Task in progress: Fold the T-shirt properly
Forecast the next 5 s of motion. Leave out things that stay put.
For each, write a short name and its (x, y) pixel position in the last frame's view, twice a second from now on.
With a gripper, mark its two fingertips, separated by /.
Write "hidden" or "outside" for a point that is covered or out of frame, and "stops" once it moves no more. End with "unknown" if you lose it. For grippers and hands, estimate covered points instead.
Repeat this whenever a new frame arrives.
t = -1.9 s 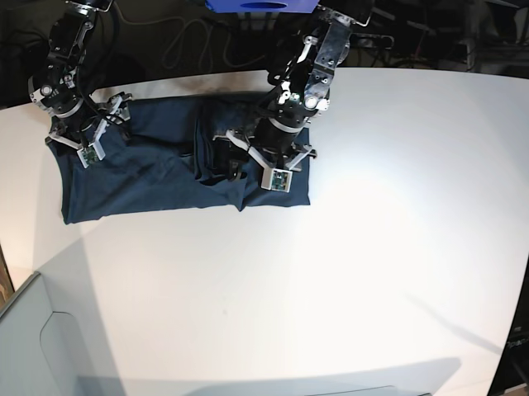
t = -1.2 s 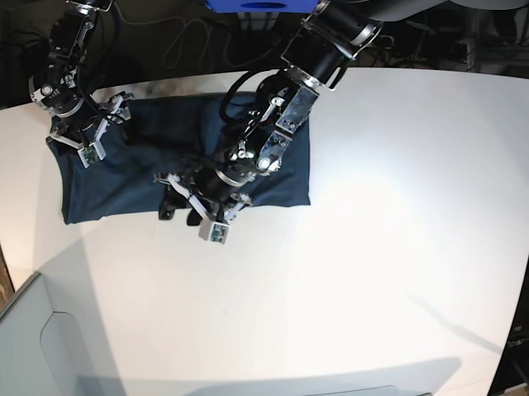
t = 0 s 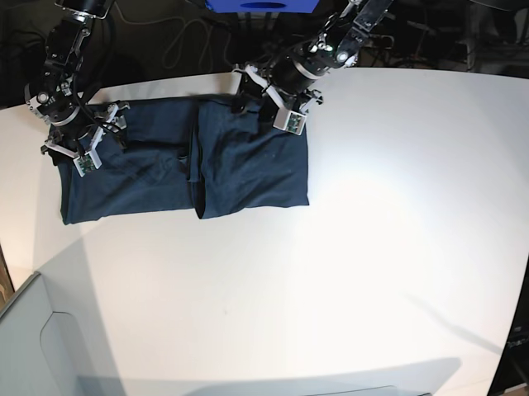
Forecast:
dark navy T-shirt: (183, 157) (183, 157) (183, 157) (183, 157) (175, 157) (172, 156) (169, 156) (167, 159) (183, 161) (208, 160) (229, 155)
robot's left gripper: (274, 122)/(251, 116) (303, 143)/(279, 136) (328, 161)/(300, 166) (329, 163)/(301, 167) (330, 162)/(301, 166) (330, 162)/(302, 166) (332, 159)/(304, 163) (333, 159)/(304, 163) (324, 169)/(295, 172) (316, 173)/(288, 175) (317, 171)/(288, 173)
robot's right gripper: (115, 155)/(82, 169) (115, 156)/(82, 169) (115, 156)/(81, 169) (90, 169)/(57, 174) (86, 171)/(55, 173) (73, 180)/(40, 181) (67, 174)/(37, 173) (63, 175)/(60, 174) (85, 202)/(83, 202) (176, 200)/(173, 202) (235, 178)/(233, 180)

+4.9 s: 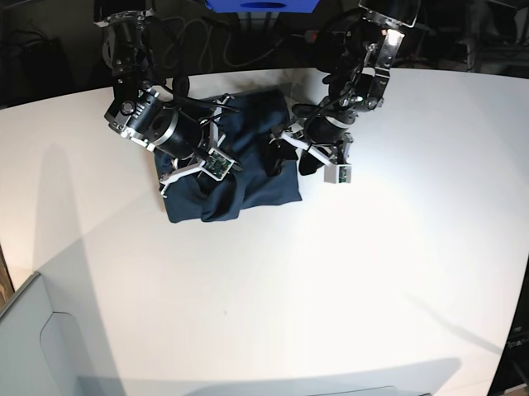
robot's left gripper: (317, 171)/(289, 174) (318, 170)/(289, 173) (336, 157)/(306, 160) (409, 149)/(381, 159) (419, 150)/(392, 161) (421, 151)/(393, 163) (418, 151)/(391, 162) (409, 150)/(386, 164) (408, 156)/(384, 169) (388, 149)/(364, 161) (324, 156)/(297, 163)
robot's right gripper: (229, 179)/(227, 181) (261, 180)/(259, 183) (271, 172)/(263, 186) (238, 181)/(210, 212) (190, 192)/(189, 193) (256, 125)/(255, 126) (259, 127)/(259, 128) (252, 151)/(251, 152) (276, 118)/(276, 119) (202, 196)/(201, 197) (183, 241)/(161, 261)

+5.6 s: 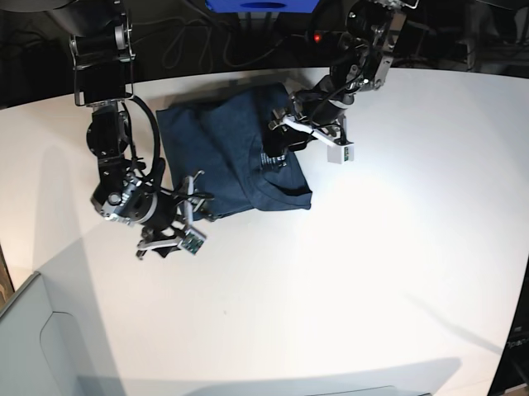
dark navy T-shirt: (232, 153) (229, 156) (226, 159) (223, 161) (224, 161) (224, 161) (220, 167) (213, 177) (206, 189) (205, 182) (204, 175)
robot's left gripper: (304, 154)/(286, 158) (305, 153)/(286, 158) (303, 154)/(284, 158) (303, 153)/(284, 158) (310, 153)/(281, 158) (311, 159)/(283, 165) (286, 177)/(281, 178) (247, 223)/(244, 220) (202, 246)/(202, 230) (212, 316)/(203, 284) (401, 265)/(371, 251)
robot's right gripper: (203, 229)/(185, 249) (209, 216)/(193, 237) (195, 224)/(194, 226) (185, 238)/(183, 240) (168, 244)/(138, 270) (158, 205)/(127, 230) (86, 222)/(47, 236) (34, 203)/outside (34, 188)/outside (71, 183)/(31, 186) (130, 165)/(128, 166)

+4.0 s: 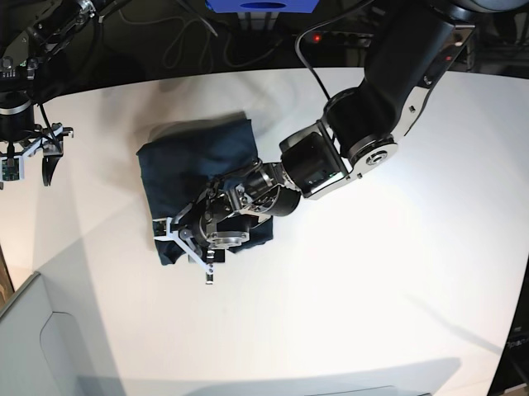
dark navy T-shirt: (206, 189) (205, 182) (204, 175) (203, 167) stops
robot's left gripper: (202, 246)/(202, 230) (212, 316)/(203, 284) (401, 265)/(371, 251) (456, 191)/(427, 188) (457, 148)/(429, 147) (456, 120)/(428, 122) (451, 88)/(425, 92) (446, 55)/(429, 59) (401, 17)/(401, 17) (361, 24)/(361, 24) (347, 26)/(347, 26)
robot's right gripper: (34, 188)/outside (71, 183)/(31, 186) (130, 165)/(128, 166) (139, 136)/(138, 137) (199, 183)/(197, 183) (226, 166)/(225, 167) (169, 148)/(168, 149) (148, 149)/(147, 150) (151, 57)/(150, 57) (161, 37)/(160, 37) (129, 40)/(128, 40)

